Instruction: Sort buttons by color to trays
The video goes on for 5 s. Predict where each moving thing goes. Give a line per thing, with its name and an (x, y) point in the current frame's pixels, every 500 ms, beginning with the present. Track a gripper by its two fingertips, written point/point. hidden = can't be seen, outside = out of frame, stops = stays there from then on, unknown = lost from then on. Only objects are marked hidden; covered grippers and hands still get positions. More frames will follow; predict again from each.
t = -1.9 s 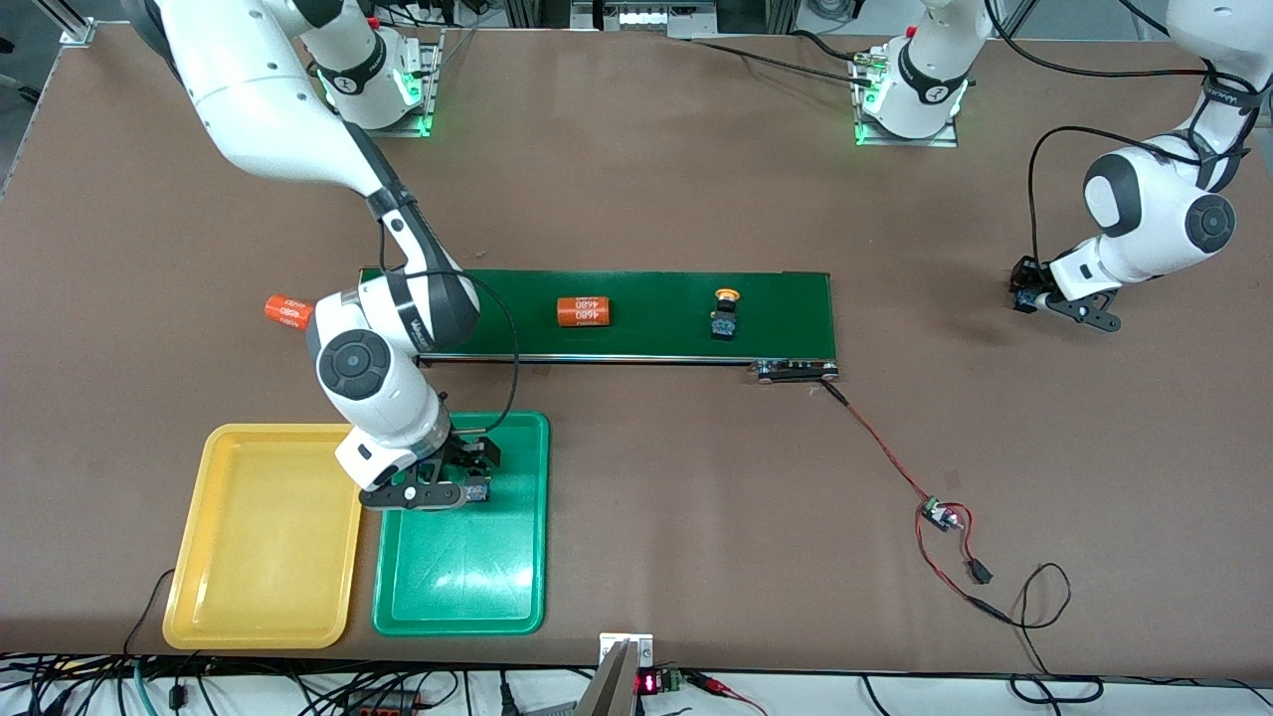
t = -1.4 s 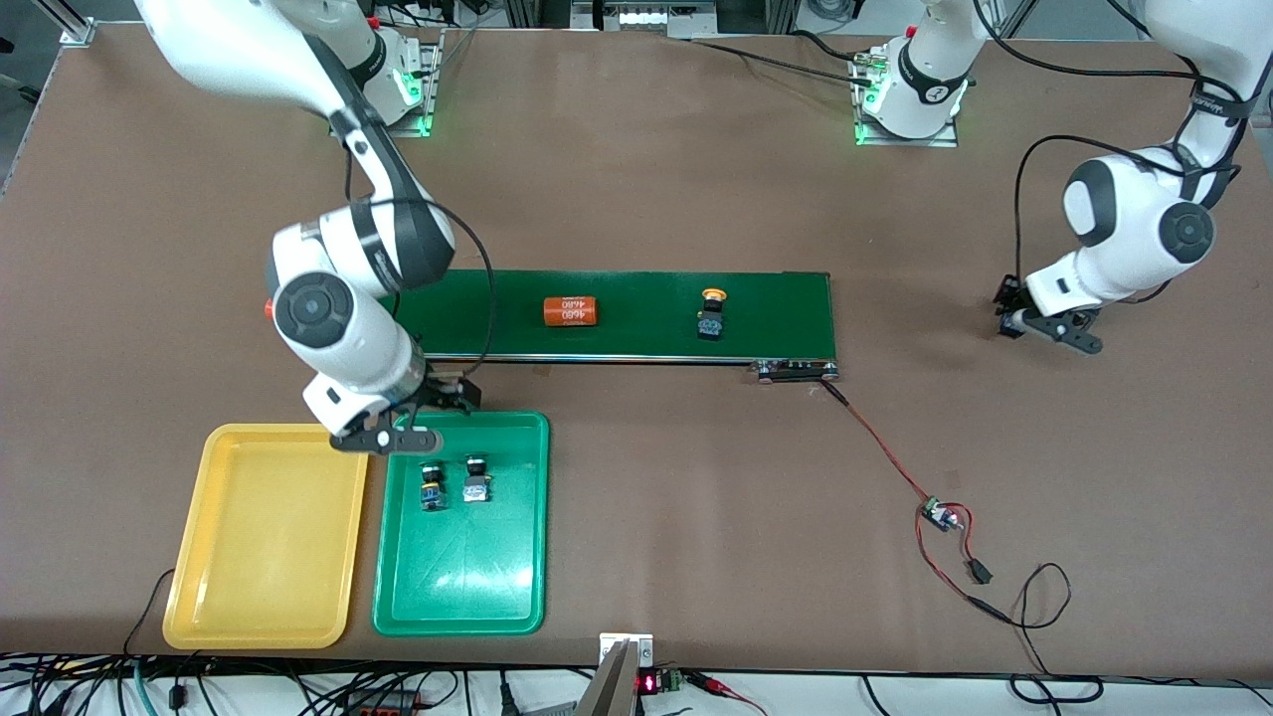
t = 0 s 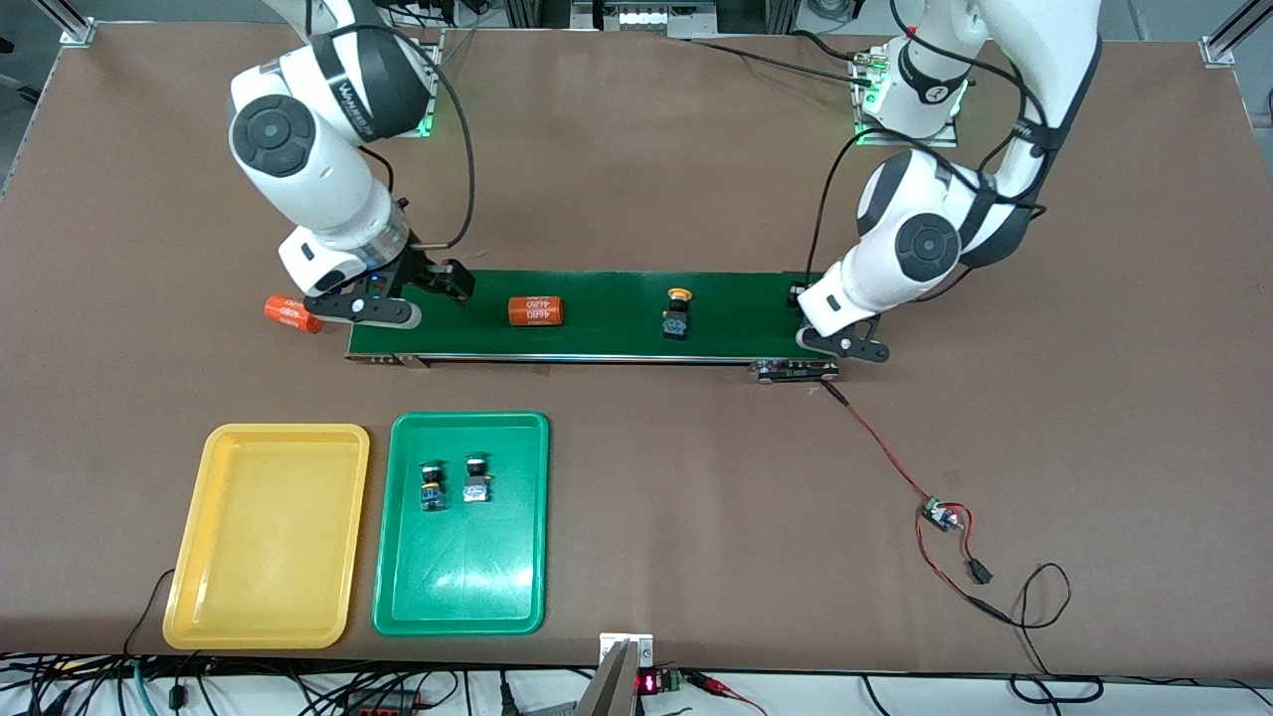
yellow push button: (676, 314) (663, 314) (650, 314) (638, 314) (625, 314) (614, 313) (602, 312) (589, 312) (577, 312) (566, 310) (552, 311)
yellow push button: hidden hidden hidden (767, 318) (755, 318) (743, 318) (731, 318) (718, 318) (706, 318) (693, 316) (680, 316)
orange cylinder: (535, 310) (522, 310) (509, 310) (503, 310) hidden hidden (461, 310) (447, 310) (436, 310) (422, 310) (409, 310)
robot's left gripper: (798, 310)/(822, 316) (776, 316)/(800, 322) (763, 317)/(816, 331) (872, 334)/(936, 340) (1035, 327)/(1108, 319) (1111, 310)/(1188, 306) (1108, 308)/(1186, 307) (1105, 308)/(1183, 307) (1114, 319)/(1196, 317) stops
robot's right gripper: (399, 296)/(460, 302) (432, 286)/(493, 292) (472, 284)/(531, 292) (489, 328)/(546, 336) (510, 332)/(566, 340) (520, 316)/(574, 326) (526, 310)/(580, 319) (530, 304)/(583, 313) (533, 303)/(585, 312) (534, 303)/(583, 311) (538, 315)/(565, 320)

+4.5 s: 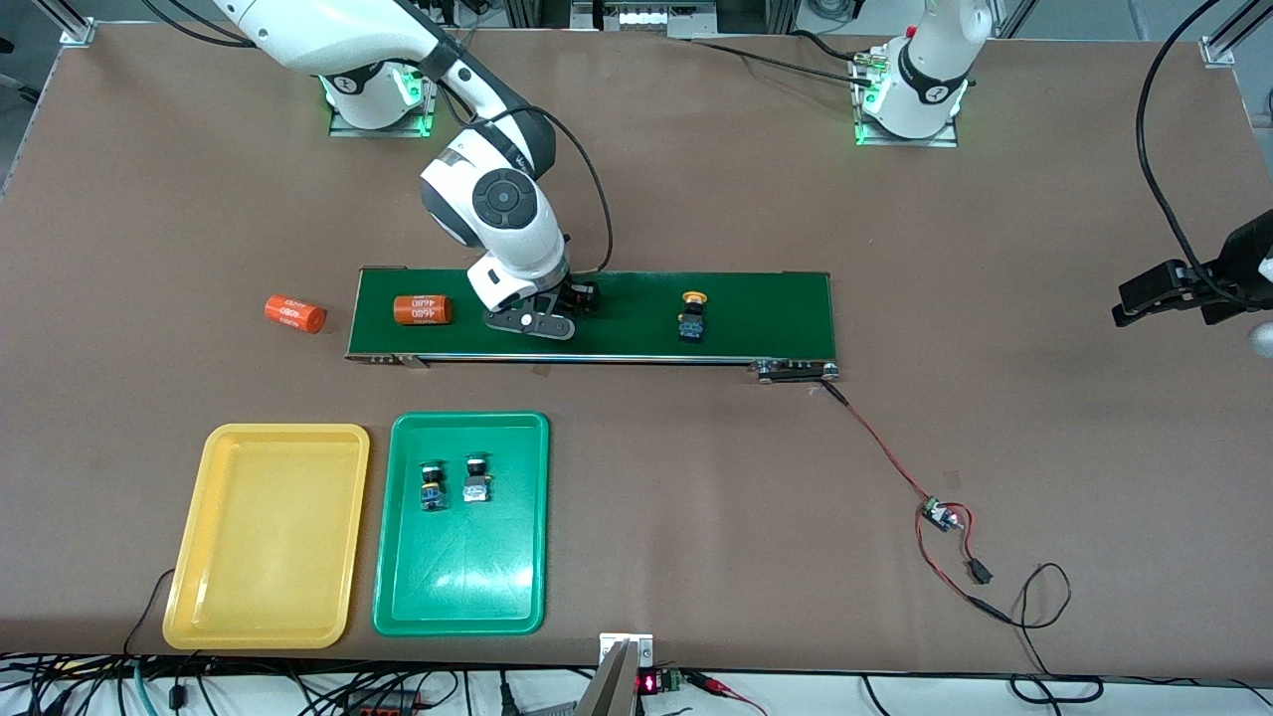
yellow push button: (565, 310) (551, 311) (517, 327) (427, 372) (354, 395) (284, 423) (237, 454) (226, 478) stops
yellow push button: (692, 316) (679, 316) (665, 316) (652, 316) (640, 316) (627, 316) (614, 316) (600, 316) (587, 316) (574, 315) (560, 314)
orange cylinder: (422, 310) (408, 310) (398, 310) hidden (368, 308) (359, 309) (336, 326) (310, 365) (320, 386) stops
robot's right gripper: (535, 304)/(582, 311) (537, 316)/(563, 320) (502, 338)/(527, 341) (409, 372)/(436, 376) (356, 397)/(381, 402) (265, 423)/(292, 423) (217, 458)/(244, 456) (210, 486)/(237, 483) (206, 490)/(246, 485) (204, 477)/(262, 471) (257, 415)/(315, 419)

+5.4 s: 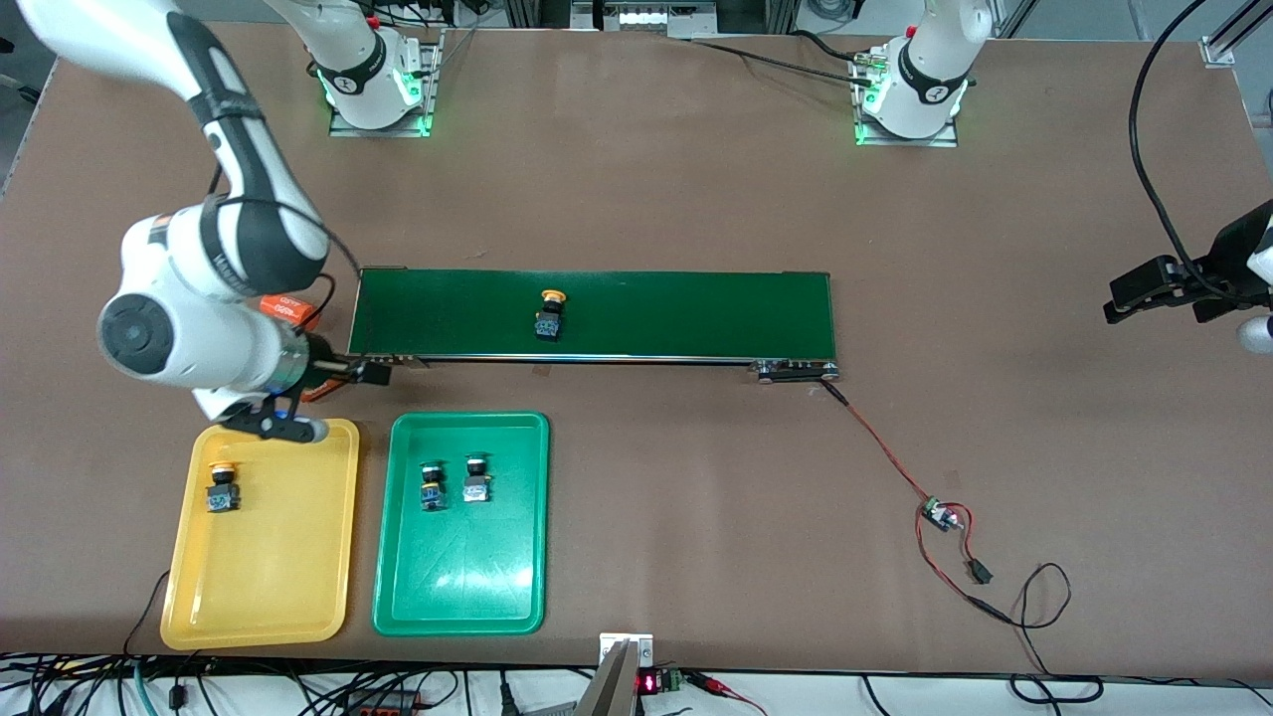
yellow push button: (549, 314) (536, 314) (524, 314) (513, 314) (502, 314) (490, 314) (479, 314) (467, 314) (452, 324) (399, 361) (353, 406)
robot's right gripper: (330, 366)/(385, 376) (410, 328)/(461, 340) (430, 315)/(483, 321) (435, 313)/(489, 315) (438, 314)/(491, 316) (439, 314)/(492, 316) (441, 316)/(494, 317) (450, 321)/(486, 322) (441, 338)/(464, 339) (372, 380)/(398, 381) (305, 431)/(330, 431)

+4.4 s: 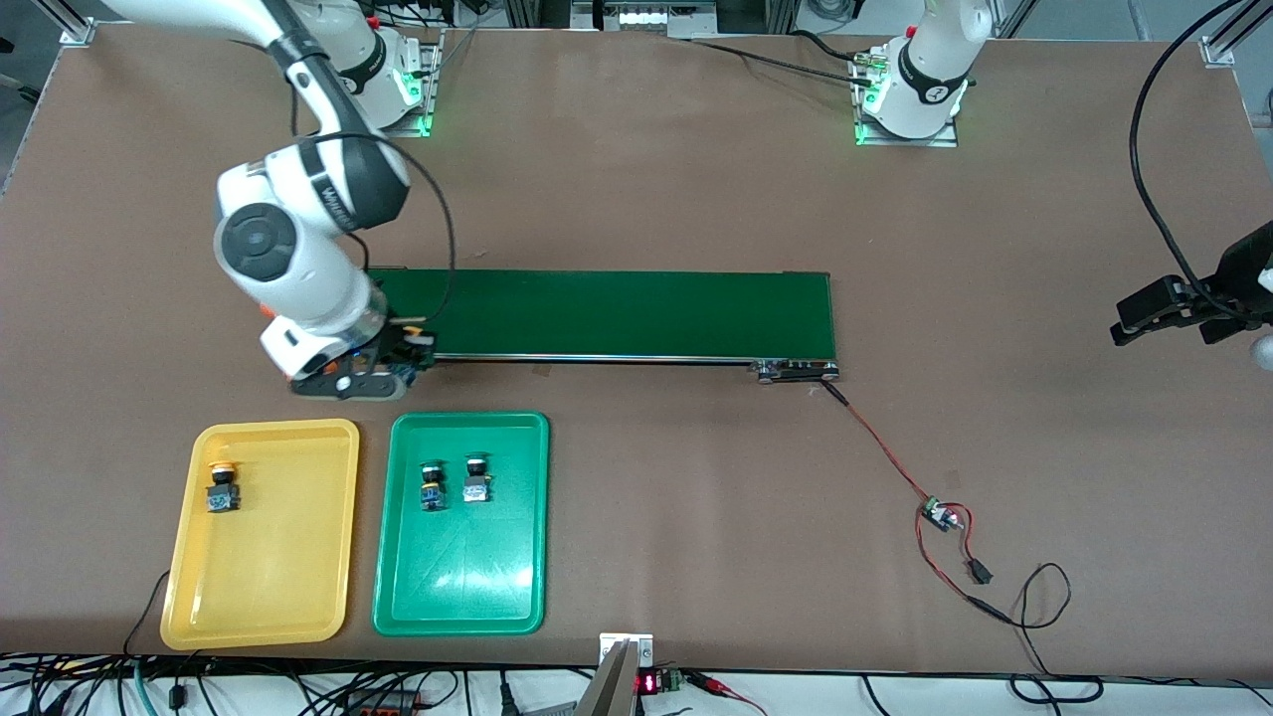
yellow push button: (410, 350) (364, 396) (317, 441) (273, 485) stops
robot's left gripper: (1115, 337)/(1197, 337) (1106, 323)/(1182, 322) stops
robot's right gripper: (393, 367)/(419, 367) (317, 422)/(342, 422) (278, 470)/(302, 468) (264, 492)/(289, 489) (242, 492)/(297, 487) (221, 466)/(279, 462) (151, 390)/(222, 386) (131, 289)/(211, 285) (109, 236)/(188, 237) (97, 215)/(175, 219) (93, 186)/(172, 190)

